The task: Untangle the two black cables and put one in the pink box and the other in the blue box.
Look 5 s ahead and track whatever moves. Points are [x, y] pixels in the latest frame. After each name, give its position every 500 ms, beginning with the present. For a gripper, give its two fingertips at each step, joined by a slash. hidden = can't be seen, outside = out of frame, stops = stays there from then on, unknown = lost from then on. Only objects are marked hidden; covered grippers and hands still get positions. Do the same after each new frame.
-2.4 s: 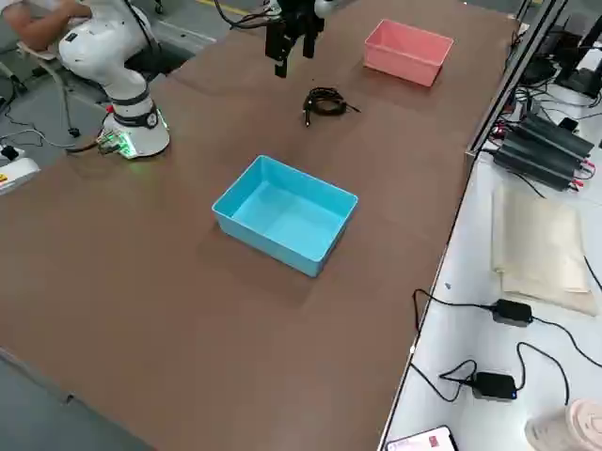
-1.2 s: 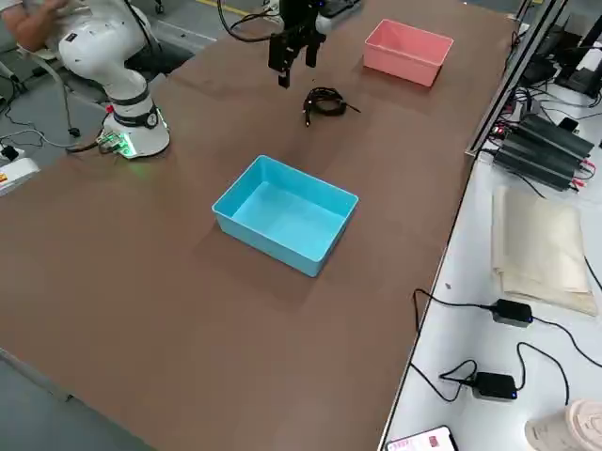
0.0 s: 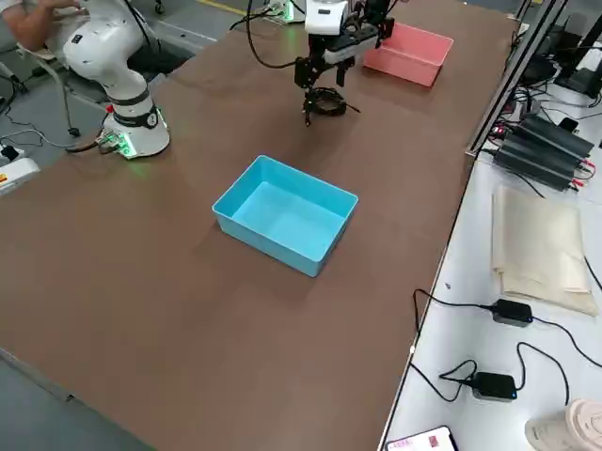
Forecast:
coiled black cable: [328, 101] [328, 101] [328, 101] [328, 101] [328, 101] [329, 101] [330, 101] [331, 101] [338, 96] [345, 81] [347, 68]
short black cable: [314, 104] [314, 104] [314, 104] [314, 104] [314, 104] [315, 104] [315, 104] [317, 103] [324, 97] [331, 83] [333, 70]
robot's left gripper: [377, 46]/[358, 34] [368, 69]/[348, 59] [361, 89]/[341, 82] [357, 100]/[338, 95] [359, 104]/[339, 100] [355, 105]/[335, 101] [352, 109]/[334, 105] [346, 109]/[341, 108] [358, 102]/[353, 101] [371, 86]/[366, 86] [365, 65]/[360, 65]
robot's right gripper: [309, 98]/[338, 86] [314, 101]/[343, 90] [315, 108]/[343, 98] [315, 110]/[343, 100] [315, 110]/[344, 100] [315, 111]/[344, 101] [316, 113]/[343, 105] [316, 112]/[343, 105] [317, 109]/[344, 103] [319, 100]/[346, 95] [317, 91]/[345, 89]

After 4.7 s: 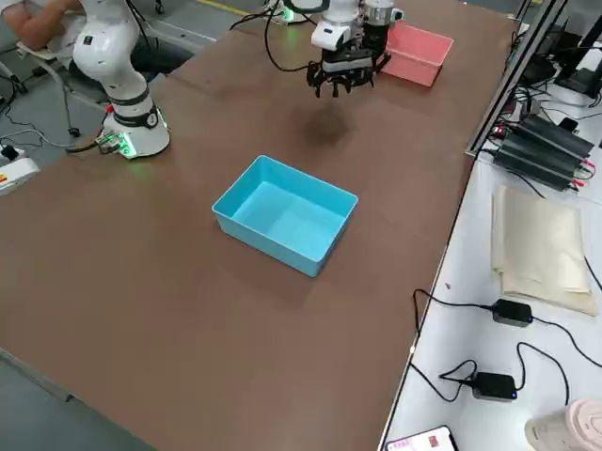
coiled black cable: [347, 75] [346, 63] [346, 56] [347, 54] [348, 52] [349, 52] [352, 51] [355, 51] [368, 45] [387, 35] [405, 24]
short black cable: [334, 77] [332, 65] [330, 58] [329, 55] [328, 54] [327, 52] [328, 51] [328, 49] [322, 74] [311, 117] [300, 160]
robot's left gripper: [370, 80]/[365, 79] [363, 61]/[358, 61] [365, 59]/[359, 59] [366, 58]/[361, 58] [366, 59]/[361, 58] [366, 59]/[361, 58] [366, 59]/[361, 58] [371, 58]/[366, 58] [390, 54]/[385, 53] [422, 33]/[418, 32] [421, 33]/[417, 32]
robot's right gripper: [318, 96]/[346, 92] [318, 88]/[345, 86] [317, 80]/[344, 80] [311, 74]/[337, 74] [313, 72]/[330, 72] [317, 68]/[325, 69] [319, 65]/[321, 65] [317, 61]/[319, 61] [309, 88]/[312, 88] [297, 138]/[299, 137] [304, 178]/[305, 177]

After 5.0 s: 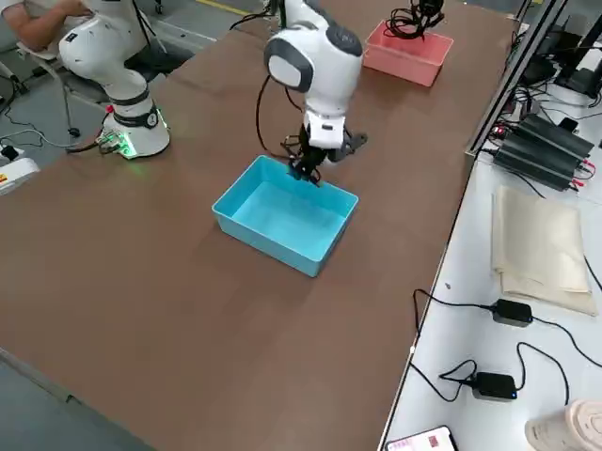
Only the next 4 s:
coiled black cable: [405, 24] [404, 46] [409, 50] stops
short black cable: [300, 160] [285, 183] [291, 199] [295, 211] [294, 218] [293, 225] stops
robot's left gripper: [421, 33]/[417, 32] [421, 36]/[413, 33] [442, 17]/[420, 13] outside outside outside outside stops
robot's right gripper: [304, 178]/[305, 177] [292, 204]/[293, 202] [298, 215]/[300, 214] [299, 220]/[307, 209] [305, 214]/[321, 193] [305, 159]/[323, 138] [294, 97]/[315, 78] [285, 77]/[308, 59] [284, 72]/[307, 55]

